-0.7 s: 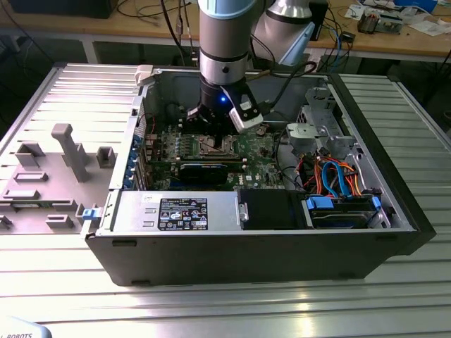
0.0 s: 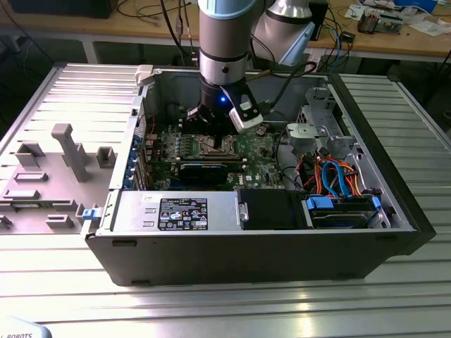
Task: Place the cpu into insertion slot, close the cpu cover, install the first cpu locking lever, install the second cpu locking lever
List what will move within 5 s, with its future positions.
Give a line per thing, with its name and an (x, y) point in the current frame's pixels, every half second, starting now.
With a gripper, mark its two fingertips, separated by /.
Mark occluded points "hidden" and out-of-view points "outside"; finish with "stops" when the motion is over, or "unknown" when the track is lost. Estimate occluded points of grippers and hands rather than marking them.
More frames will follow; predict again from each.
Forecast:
metal cpu locking lever: (209, 146) (209, 146) (208, 147) (206, 147) (205, 148) (203, 148) (202, 149) stops
gripper: (218, 146)/(218, 146) (217, 148)/(217, 148) (214, 149)/(213, 149) (212, 151)/(212, 151) (209, 152)/(208, 152) (207, 152)/(206, 152) (204, 154)/(204, 154) (202, 155)/(202, 155) stops

